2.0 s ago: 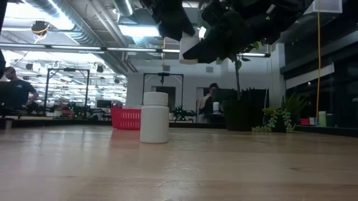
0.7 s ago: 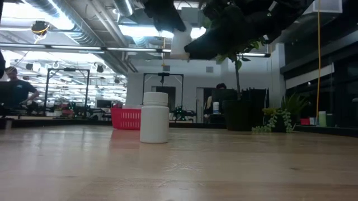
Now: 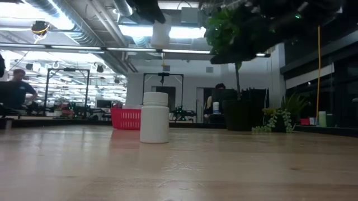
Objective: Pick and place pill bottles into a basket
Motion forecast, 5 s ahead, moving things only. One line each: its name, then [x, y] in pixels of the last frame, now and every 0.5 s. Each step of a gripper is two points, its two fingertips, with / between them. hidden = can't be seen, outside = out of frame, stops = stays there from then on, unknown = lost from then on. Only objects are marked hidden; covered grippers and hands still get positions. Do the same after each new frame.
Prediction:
white pill bottle: [161, 31] [156, 52] [139, 70] [139, 83] [138, 87] [138, 93] [138, 102] [139, 110] [139, 116] stops
robot's left gripper: [165, 27]/[164, 23] [160, 47]/[160, 44] [141, 65]/[142, 63] [140, 78]/[142, 76] [140, 81]/[142, 80] [138, 91]/[140, 90] [141, 102]/[144, 101] [140, 108]/[143, 108] [140, 108]/[143, 108] [143, 96]/[146, 95] [140, 54]/[141, 48]
robot's right gripper: [211, 63]/[211, 63] [228, 56]/[228, 56] stops

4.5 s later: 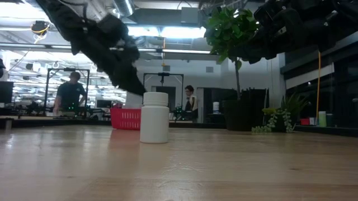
robot's left gripper: [143, 96]/[146, 95] [140, 54]/[141, 48] [128, 40]/[121, 31] [110, 33]/[97, 21] [110, 29]/[96, 16] [111, 34]/[97, 19] [112, 32]/[97, 17] [118, 35]/[107, 23] [121, 36]/[112, 25] [138, 29]/[133, 18] [157, 38]/[154, 27]
robot's right gripper: [229, 53]/[228, 54] [229, 53]/[228, 54] [228, 53]/[228, 53] [231, 51]/[231, 52] [236, 45]/[236, 46] stops

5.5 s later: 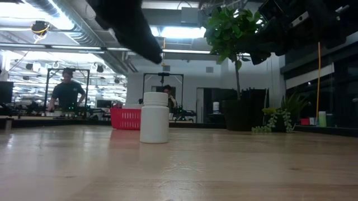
white pill bottle: [154, 118] [154, 118] [155, 117] [155, 117] [154, 118] [154, 118] [154, 118] [154, 118] [155, 118] [147, 108] [132, 91]
robot's left gripper: [160, 62]/[159, 53] [161, 83]/[160, 78] [159, 95]/[158, 93] [161, 93]/[159, 91] [166, 89]/[165, 87] [161, 94]/[159, 91] [159, 100]/[156, 99] [157, 100]/[154, 100] [156, 100]/[154, 100] [153, 99]/[148, 100] [138, 69]/[132, 66]

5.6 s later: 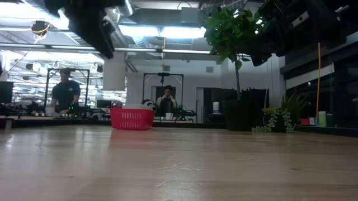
white pill bottle: [115, 71] [117, 82] [122, 85] [122, 93] [123, 106] [125, 113] stops
robot's left gripper: [116, 59]/[112, 58] [116, 71]/[114, 70] [121, 74]/[122, 73] [120, 82]/[122, 82] [124, 95]/[126, 96] [123, 105]/[125, 105] [124, 105]/[125, 105] [124, 98]/[126, 98] [124, 53]/[123, 51] [108, 46]/[108, 46] [93, 47]/[93, 46]
robot's right gripper: [238, 50]/[237, 50] [238, 49]/[237, 49] [236, 45]/[236, 45] [236, 45]/[236, 45] [236, 45]/[236, 46] [237, 46]/[236, 46] [237, 46]/[236, 46] [237, 46]/[236, 46] [237, 48]/[237, 49] [237, 48]/[237, 49] [234, 44]/[234, 44]

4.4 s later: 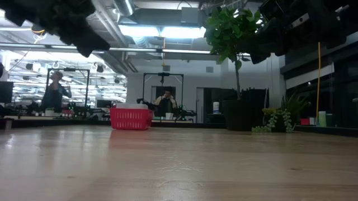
robot's left gripper: [110, 48]/[110, 48] [95, 46]/[95, 46] [89, 47]/[89, 46] [89, 47]/[89, 47] [89, 48]/[89, 48] [91, 48]/[91, 48] [91, 49]/[90, 48] [95, 50]/[94, 50] stops
robot's right gripper: [237, 48]/[237, 49] [234, 48]/[234, 48] [252, 26]/[252, 27] [281, 28]/[280, 28] [284, 40]/[284, 40] [280, 49]/[279, 49] [280, 51]/[279, 52] [280, 52]/[279, 52] [280, 52]/[279, 52] [280, 52]/[279, 52] [296, 31]/[295, 32]

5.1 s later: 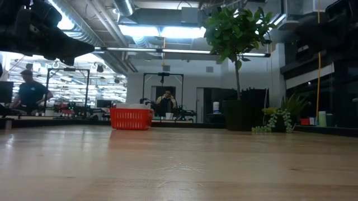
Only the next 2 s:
robot's right gripper: [299, 30]/[299, 30] [304, 37]/[303, 38] stops

